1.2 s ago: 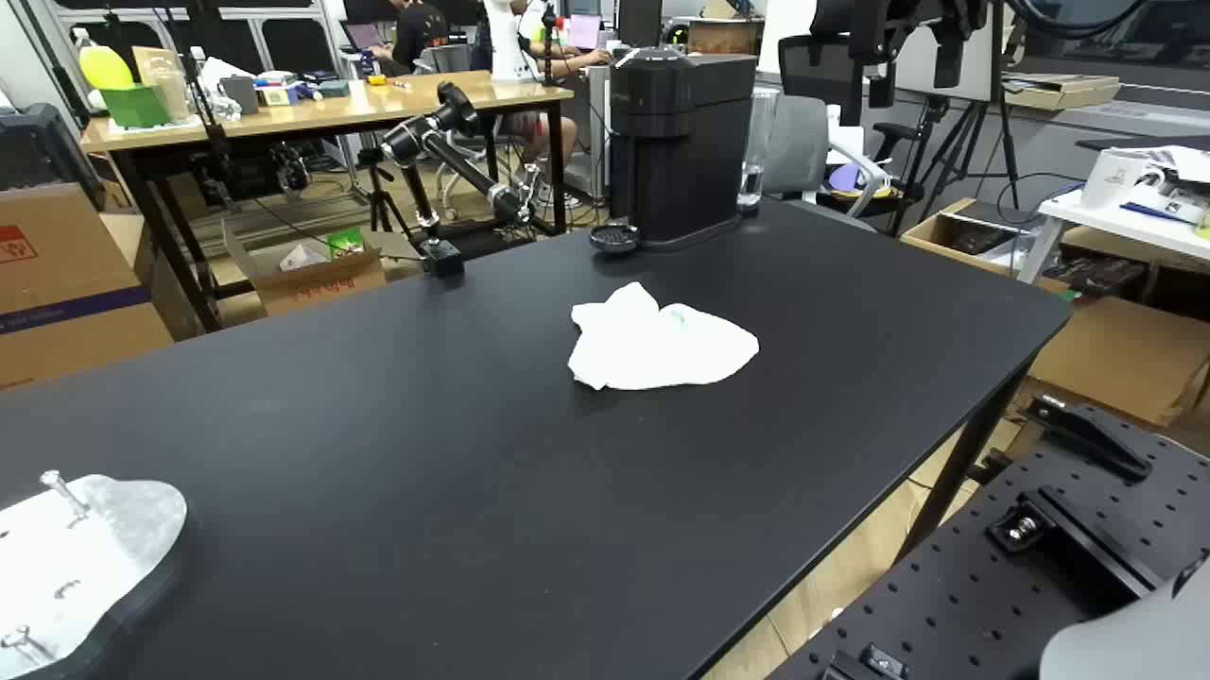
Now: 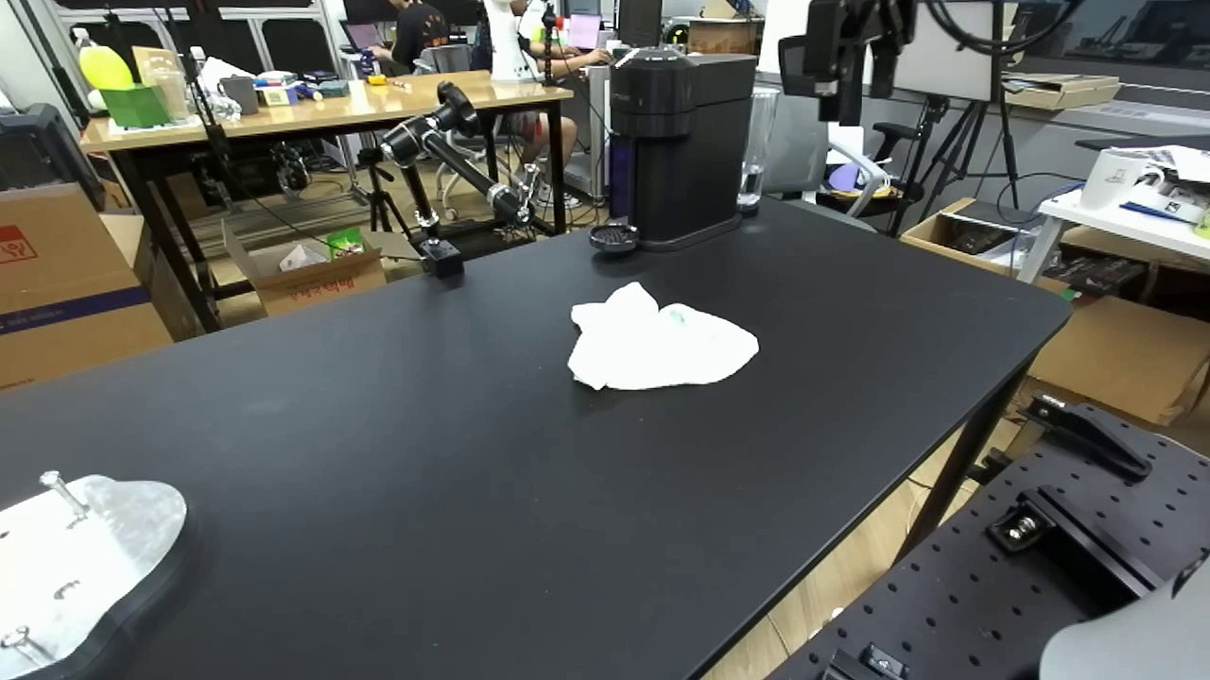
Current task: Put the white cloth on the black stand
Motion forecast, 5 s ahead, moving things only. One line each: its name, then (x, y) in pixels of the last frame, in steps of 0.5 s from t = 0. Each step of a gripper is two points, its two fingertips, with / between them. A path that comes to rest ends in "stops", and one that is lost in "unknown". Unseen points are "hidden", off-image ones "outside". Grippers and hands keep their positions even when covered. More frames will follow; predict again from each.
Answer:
white cloth: (658, 342) (658, 342) (658, 342) (658, 342) (658, 344) (658, 338) (664, 316) (641, 247) (588, 183) (528, 135) (518, 172)
robot gripper: (851, 125)/(828, 119) (778, 193)/(760, 181) (705, 261)/(692, 244) (637, 326)/(628, 303) (638, 331)/(633, 315) (641, 311)/(637, 304) (649, 274)/(645, 266) (624, 176)/(620, 168) (558, 99)/(557, 91) (483, 46)/(486, 38) (478, 84)/(488, 77)

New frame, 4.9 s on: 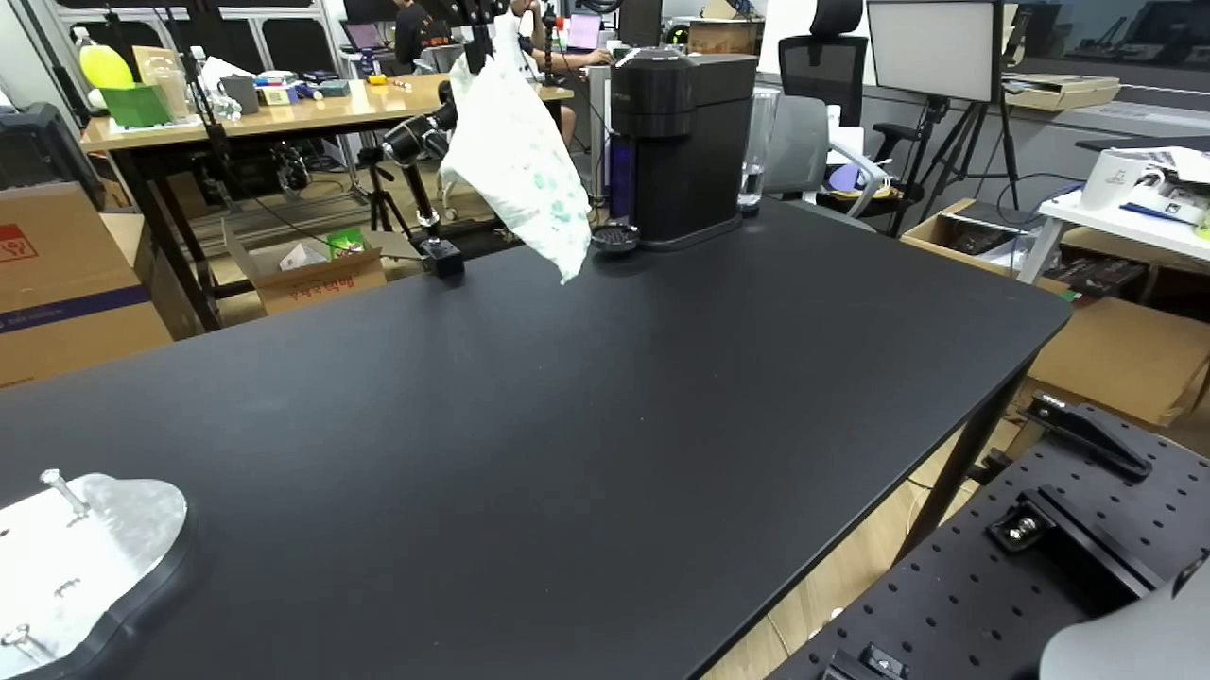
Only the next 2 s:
white cloth: (516, 162) (522, 195) (526, 201) stops
robot gripper: (475, 74)/(484, 66) (488, 112)/(499, 107) (484, 123)/(502, 118) (475, 113)/(518, 104) outside

